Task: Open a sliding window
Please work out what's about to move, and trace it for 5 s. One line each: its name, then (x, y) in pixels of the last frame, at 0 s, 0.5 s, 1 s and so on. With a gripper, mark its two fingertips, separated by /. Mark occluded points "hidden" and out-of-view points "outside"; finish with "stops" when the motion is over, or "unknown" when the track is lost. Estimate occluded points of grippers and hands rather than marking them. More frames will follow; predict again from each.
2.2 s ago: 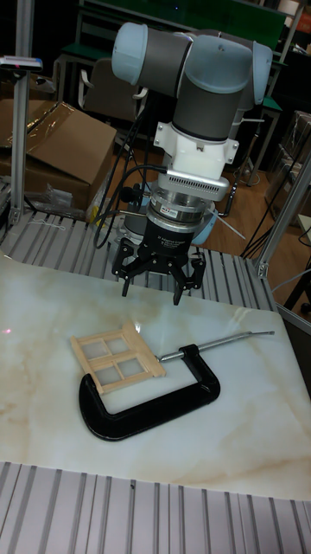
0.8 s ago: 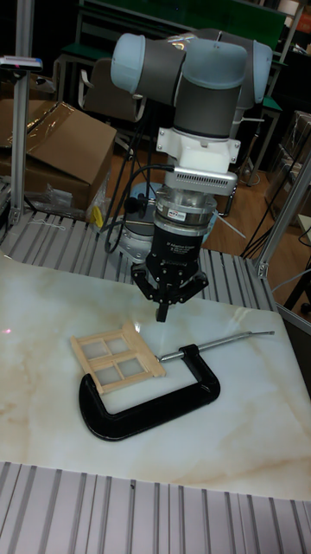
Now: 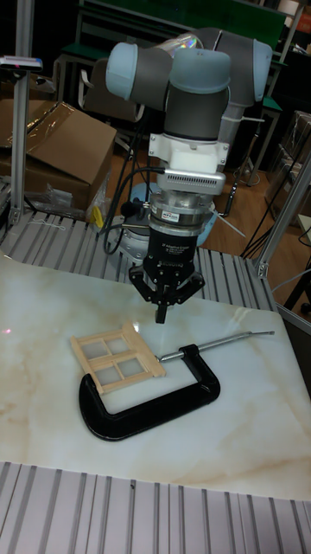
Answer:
black two-finger gripper: (158, 322)/(161, 322) (157, 320)/(160, 320) (152, 319)/(155, 319) (150, 320)/(153, 320) (150, 320)/(153, 320) (148, 319)/(151, 320) (143, 318)/(146, 318) (138, 316)/(141, 317) (130, 311)/(133, 311) (120, 303)/(123, 303) (110, 296)/(113, 296)

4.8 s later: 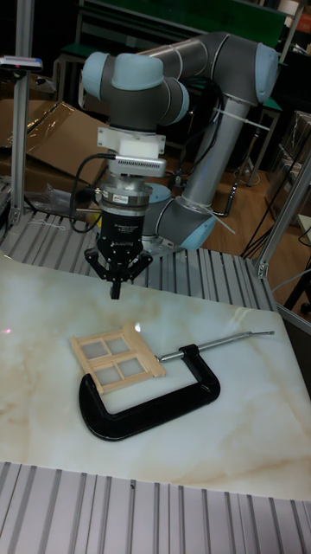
black two-finger gripper: (114, 298)/(117, 298) (105, 294)/(108, 294) (98, 293)/(101, 293) (97, 306)/(100, 307) (95, 319)/(98, 320) (95, 330)/(98, 330) (96, 338)/(99, 339) (98, 341)/(101, 342) (99, 345)/(102, 345) (100, 346)/(103, 347) (100, 347)/(103, 348)

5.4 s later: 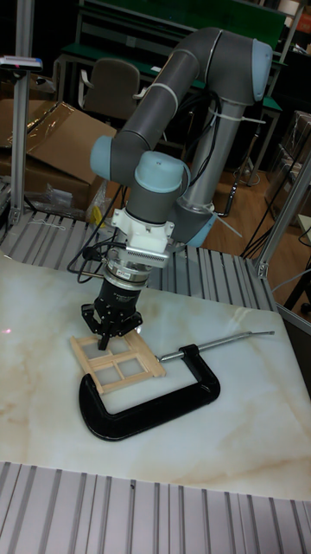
wooden sliding window sash: (96, 350) (99, 349) (102, 349) (105, 348) (106, 348) (106, 348) (106, 348) (106, 348) (107, 347) (108, 347) (110, 347)
black two-finger gripper: (101, 348)/(104, 349) (104, 347)/(106, 348) (107, 346)/(110, 347) (110, 345)/(113, 346) (113, 344)/(116, 345) (114, 344)/(117, 344) (114, 344)/(117, 345) (113, 345)/(116, 346) (113, 345)/(116, 346) stops

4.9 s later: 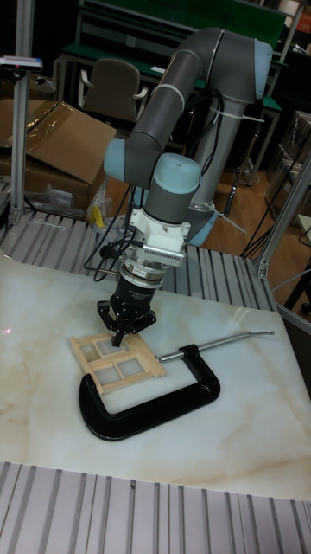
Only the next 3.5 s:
wooden sliding window sash: (109, 347) (112, 346) (115, 346) (116, 345) stops
black two-finger gripper: (115, 345)/(118, 346) (117, 344)/(120, 345) (120, 344)/(123, 345) (121, 344)/(124, 344) (122, 343)/(125, 344) (123, 343)/(126, 344) (118, 340)/(121, 341) (94, 344)/(97, 345)

